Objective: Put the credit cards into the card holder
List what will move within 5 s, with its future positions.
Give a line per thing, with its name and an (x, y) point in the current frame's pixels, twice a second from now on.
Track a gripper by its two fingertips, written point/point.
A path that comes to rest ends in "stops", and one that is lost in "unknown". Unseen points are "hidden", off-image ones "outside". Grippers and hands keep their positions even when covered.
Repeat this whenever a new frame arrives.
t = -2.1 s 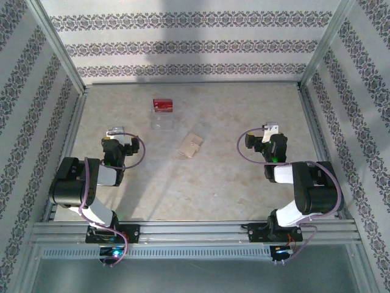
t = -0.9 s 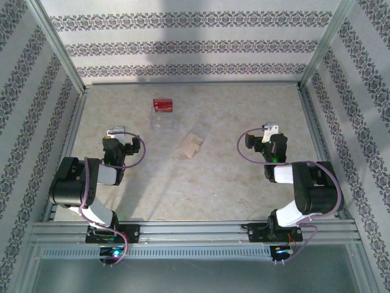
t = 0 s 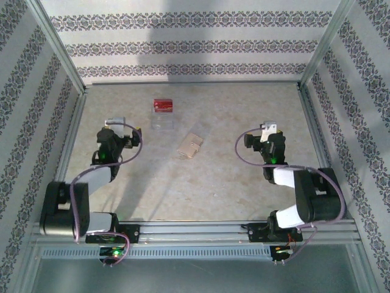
clear stand with red cards: (163, 115) (163, 115) (163, 115) (163, 115) (163, 115) (163, 115) (163, 115) (167, 115) (173, 115) (177, 115) (177, 115)
robot's left gripper: (115, 127)/(137, 128) (112, 129)/(134, 129) (114, 140)/(135, 141) stops
robot's right gripper: (249, 132)/(270, 131) (219, 121)/(241, 119) (191, 125)/(208, 125) (172, 112)/(182, 114) (171, 109)/(177, 111) (172, 113)/(177, 114) (173, 113)/(176, 114) (175, 112)/(175, 113) (181, 113)/(181, 113) (205, 114)/(205, 114) (187, 99)/(193, 100)

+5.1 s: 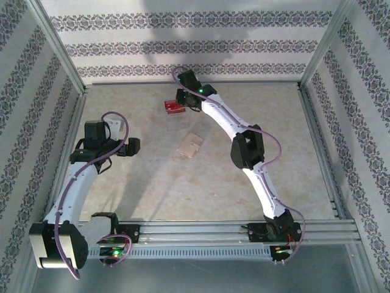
clear stand with red cards: (177, 115) (177, 115) (177, 115) (177, 115) (199, 118) (215, 130) (225, 140) (232, 144) (239, 148) stops
robot's left gripper: (116, 140)/(137, 143) (116, 140)/(137, 143) (116, 140)/(137, 143) (116, 141)/(137, 144) (116, 141)/(137, 144) (118, 141)/(139, 144) (120, 141)/(141, 145) (121, 141)/(142, 145) (122, 141)/(142, 145) (135, 121)/(155, 127) (162, 127)/(178, 131)
robot's right gripper: (182, 99)/(187, 100) (184, 110)/(190, 111) (185, 111)/(191, 112) (188, 111)/(188, 111) (209, 114)/(209, 114) (235, 135)/(235, 135) (237, 147)/(237, 147) (244, 154)/(244, 154) (247, 153)/(248, 155) (251, 144)/(257, 151) (257, 148)/(276, 160)

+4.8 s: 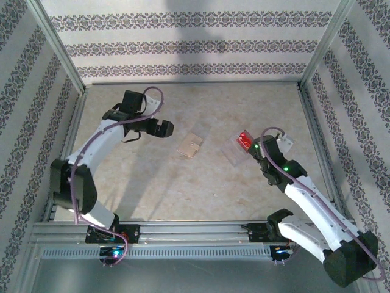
beige card holder wallet: (190, 145) (190, 145) (190, 145) (190, 145) (188, 146) (184, 148) (184, 150) (187, 151) (188, 152) (188, 152) (190, 156)
robot's left gripper: (155, 125)/(172, 130) (171, 134)/(183, 135) (178, 142)/(186, 142) (181, 145)/(187, 145) (184, 145)/(185, 145) (176, 144)/(176, 144) (174, 152)/(174, 152) (180, 152)/(180, 152) (182, 153)/(182, 153) stops
robot's right gripper: (258, 145)/(274, 157) (252, 150)/(270, 161) (242, 154)/(260, 162) (240, 157)/(258, 164) (235, 160)/(254, 167) (210, 159)/(226, 163) (190, 153)/(201, 156) (183, 150)/(190, 152) (189, 151)/(196, 153) (192, 152)/(194, 152) (207, 157)/(212, 159)

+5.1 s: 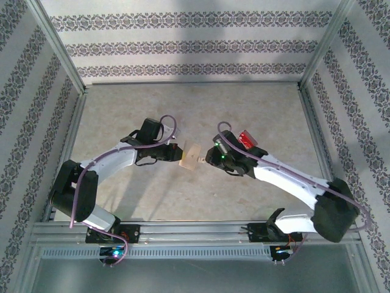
beige card holder wallet: (190, 156) (196, 171) (194, 171) (193, 171) (193, 171) (193, 171) (193, 171) (193, 171) (194, 164) (192, 155) (191, 154)
robot's left gripper: (184, 157)/(184, 157) (187, 171)/(189, 171) (176, 155)/(189, 160) (167, 149)/(182, 160) (168, 150)/(182, 163) (177, 155)/(190, 171) (182, 165)/(192, 183) (183, 166)/(192, 183) (177, 153)/(187, 167) (163, 142)/(177, 152) (169, 142)/(180, 151)
robot's right gripper: (209, 157)/(215, 160) (213, 164)/(216, 165) (198, 165)/(201, 166) (193, 168)/(193, 168) (208, 172)/(208, 172) (212, 175)/(212, 175) stops

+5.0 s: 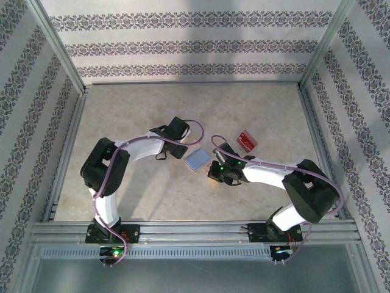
beige card holder wallet: (191, 154) (187, 160) (186, 161) (186, 161) (186, 162) (186, 162) (187, 164) stops
robot's left gripper: (169, 142)/(180, 151) (167, 154)/(177, 163) (166, 156)/(177, 165) (177, 146)/(187, 153) (182, 158)/(191, 165) (183, 161)/(190, 166) (185, 164)/(189, 167) (185, 164)/(189, 167) (185, 164)/(189, 167) (183, 164)/(188, 166) (177, 150)/(184, 154)
robot's right gripper: (212, 176)/(212, 176) (215, 177)/(215, 177) (209, 168)/(209, 168) (207, 155)/(207, 155) (209, 162)/(209, 162) (207, 166)/(208, 166) (209, 170)/(209, 170) (200, 163)/(200, 164) (198, 165)/(198, 166) (196, 165)/(196, 165) (189, 160)/(189, 160)

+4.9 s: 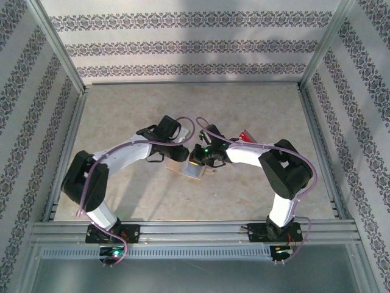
robot's left gripper: (179, 153)/(186, 156) (165, 147)/(172, 150) (170, 152)/(171, 153) (180, 154)/(180, 154) (179, 159)/(180, 159) (180, 149)/(186, 152) (199, 130)/(213, 141) (205, 132)/(221, 143) (209, 133)/(225, 143) (212, 133)/(227, 142) (217, 138)/(230, 146)
robot's right gripper: (190, 161)/(190, 161) (178, 157)/(178, 157) (177, 158)/(177, 158) (190, 149)/(191, 149) (195, 156)/(195, 156) (200, 152)/(203, 153) (237, 120)/(253, 126) (241, 128)/(256, 134) (243, 129)/(257, 135) (241, 132)/(255, 139) (241, 139)/(253, 146)

